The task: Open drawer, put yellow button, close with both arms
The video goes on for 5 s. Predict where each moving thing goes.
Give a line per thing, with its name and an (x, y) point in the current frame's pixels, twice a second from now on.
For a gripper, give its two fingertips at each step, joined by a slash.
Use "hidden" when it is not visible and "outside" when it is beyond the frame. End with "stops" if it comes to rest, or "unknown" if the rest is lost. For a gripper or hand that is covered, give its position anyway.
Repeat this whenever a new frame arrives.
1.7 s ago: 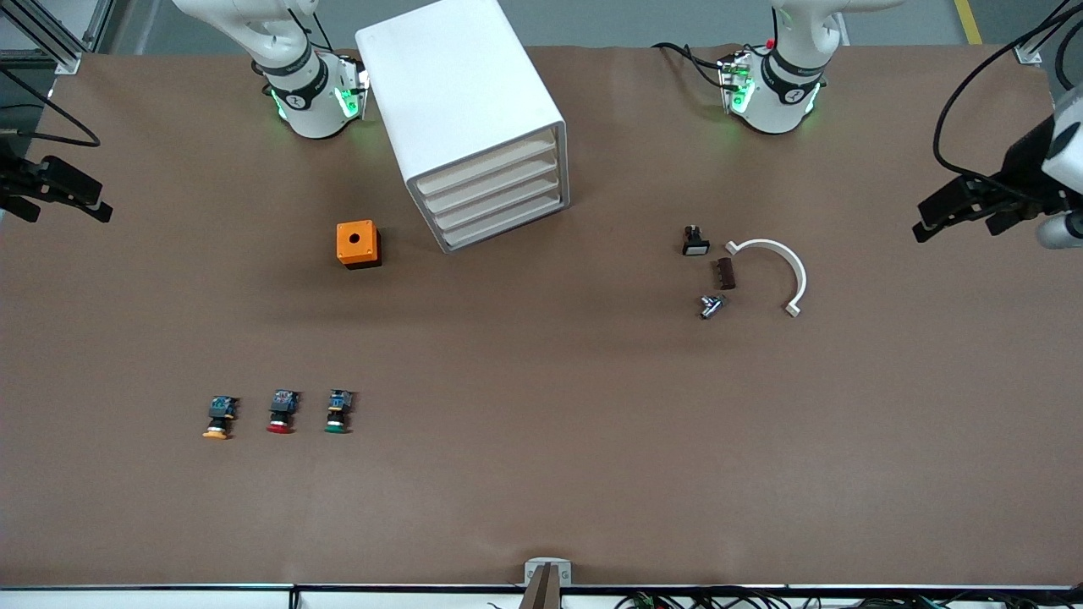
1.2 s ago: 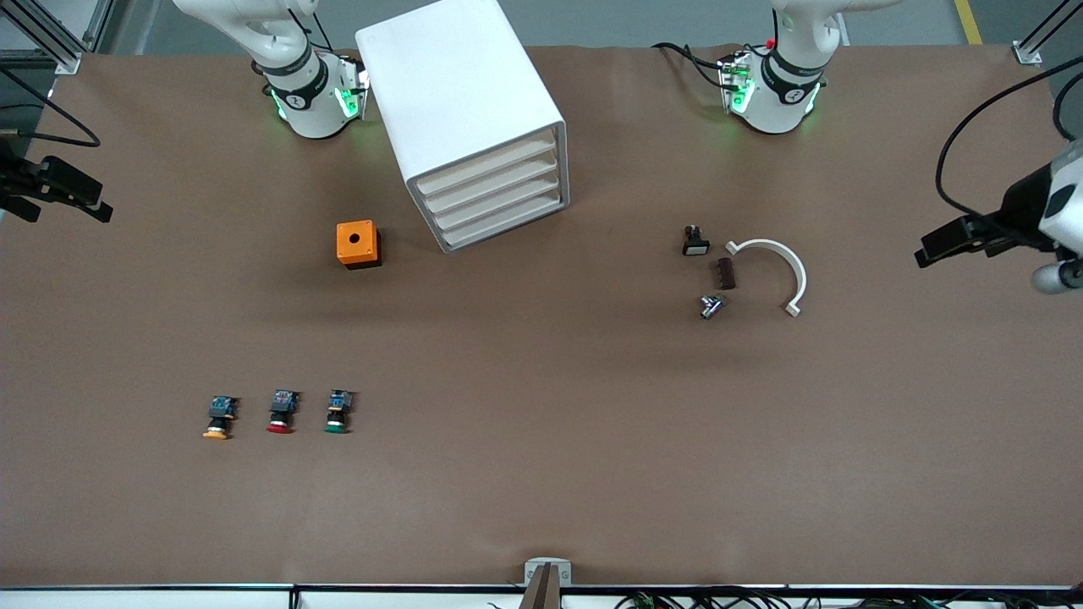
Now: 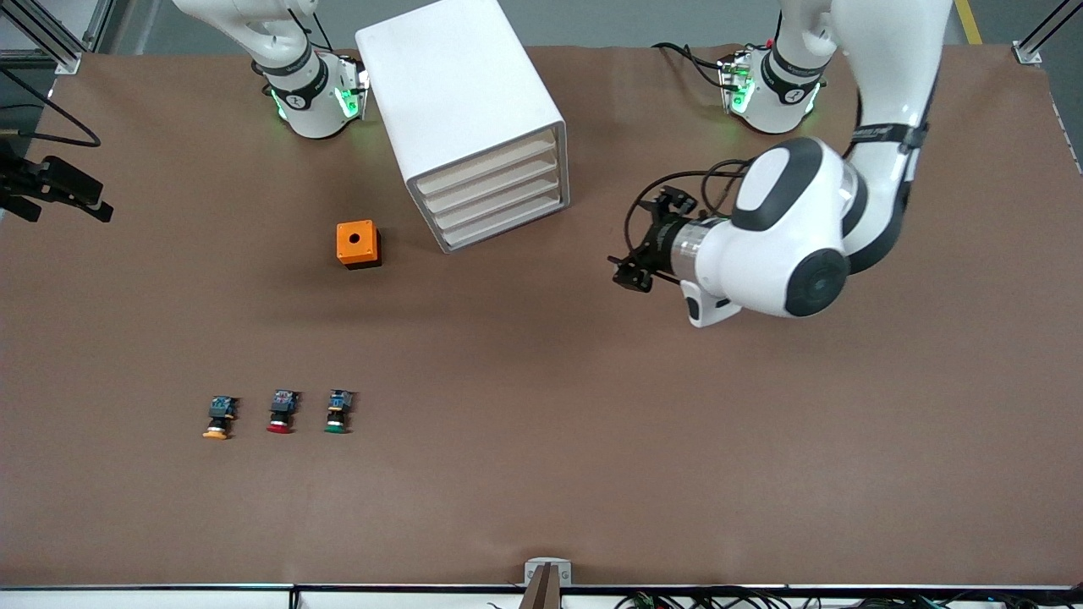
white cabinet drawer: (457, 95) (457, 95) (457, 95) (457, 95) (457, 95) (457, 95) (459, 100) (474, 130) (491, 164) (496, 174) (496, 174)
robot's left gripper: (610, 257)/(636, 206) (564, 229)/(571, 181) (545, 207)/(546, 176) (530, 194)/(530, 171) (513, 167)/(512, 148) (506, 147)/(504, 137) (506, 145)/(506, 142) (518, 177)/(518, 173) (539, 216)/(538, 211) (542, 232)/(541, 218) (543, 241)/(553, 203)
robot's right gripper: (40, 215)/(107, 216) (38, 215)/(106, 215) (36, 215)/(104, 215) (37, 215)/(105, 215) (40, 214)/(107, 215) (40, 213)/(107, 214) (35, 213)/(102, 214) (99, 303)/(155, 306) (145, 380)/(195, 383) (186, 408)/(230, 414) (201, 410)/(239, 415)

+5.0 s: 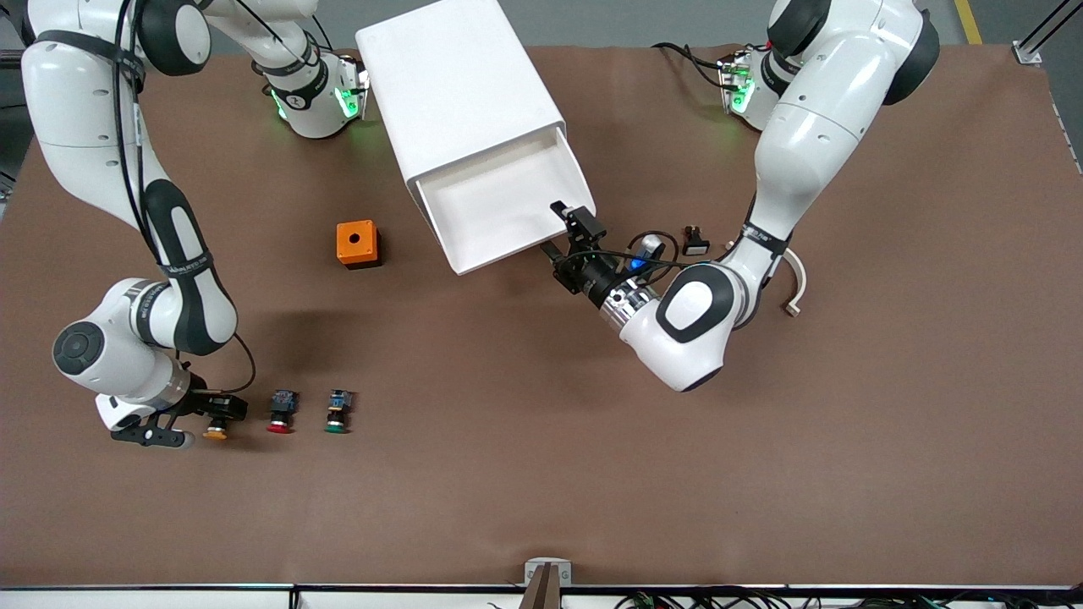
yellow push button: (220, 418) (216, 407) (211, 385) (299, 274) (419, 216) (477, 206) (515, 199) (518, 201) stops
robot's left gripper: (544, 242)/(552, 205) (551, 266)/(577, 220) (571, 282)/(608, 240) (556, 318)/(595, 281) (556, 333)/(599, 302) (542, 318)/(586, 290) (541, 316)/(586, 288) (541, 316)/(585, 288) (541, 316)/(586, 288) (542, 315)/(586, 287) (535, 299)/(579, 273)
robot's right gripper: (199, 410)/(239, 415) (215, 410)/(234, 412) (209, 373)/(228, 380) (295, 260)/(313, 274) (436, 199)/(451, 216) (499, 201)/(511, 219) (519, 185)/(529, 203) (524, 187)/(534, 205) (522, 185)/(539, 217) (482, 206)/(514, 245) (315, 257)/(367, 284)

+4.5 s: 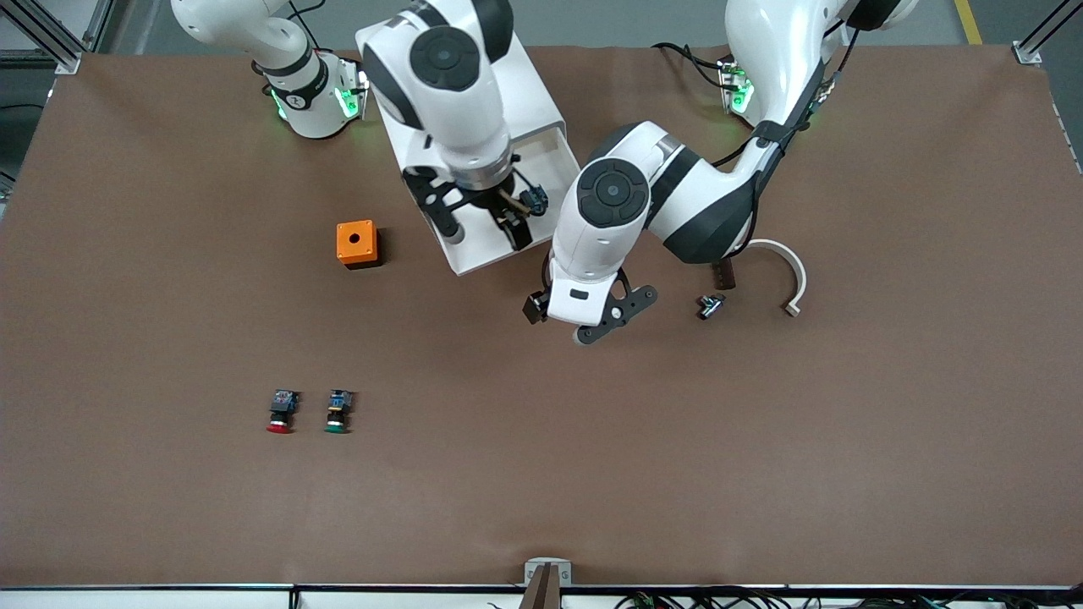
white cabinet drawer: (496, 174) (496, 174) (494, 170) (484, 151) (471, 124) (462, 105) (459, 98) stops
robot's left gripper: (542, 315)/(586, 287) (538, 301)/(581, 275) (506, 268)/(551, 246) (494, 242)/(540, 223) (479, 217)/(525, 199) (470, 197)/(514, 178) (467, 190)/(510, 170) (472, 208)/(517, 187) (553, 238)/(607, 226) (741, 235)/(803, 232) (822, 259)/(889, 254)
robot's right gripper: (488, 204)/(518, 243) (328, 254)/(378, 282) (162, 283)/(222, 287) (111, 283)/(175, 288) (64, 281)/(129, 283) (40, 280)/(106, 281) (34, 274)/(101, 275) (23, 257)/(90, 259) (20, 239)/(88, 240) (15, 218)/(85, 217) (26, 218)/(96, 216)

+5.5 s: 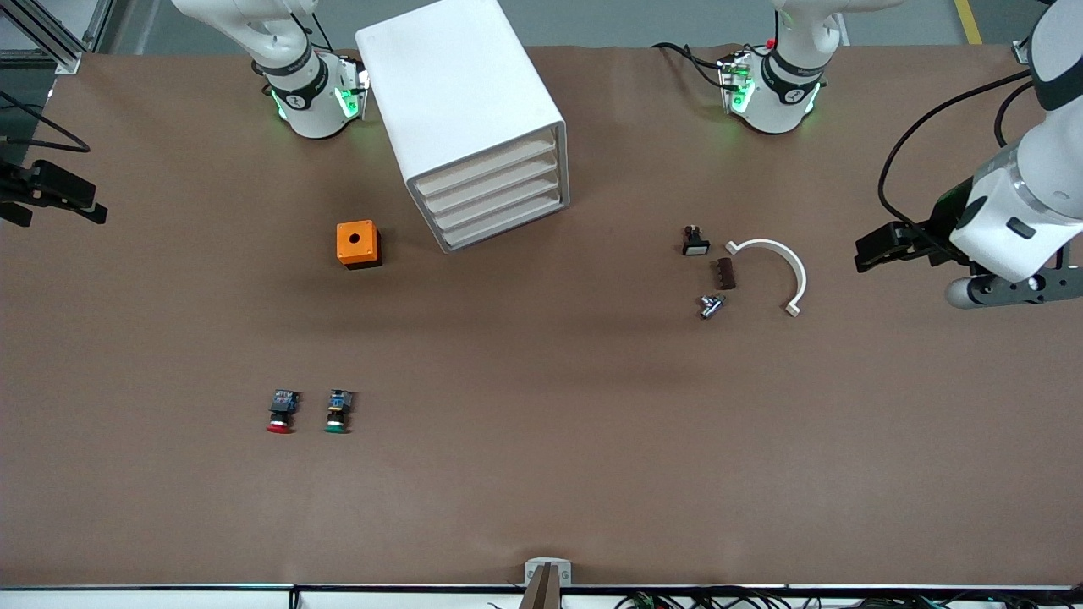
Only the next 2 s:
robot's left gripper: (861, 266)/(928, 260) (891, 256)/(959, 251) (889, 232)/(959, 226) (894, 230)/(964, 224) (906, 227)/(975, 220)

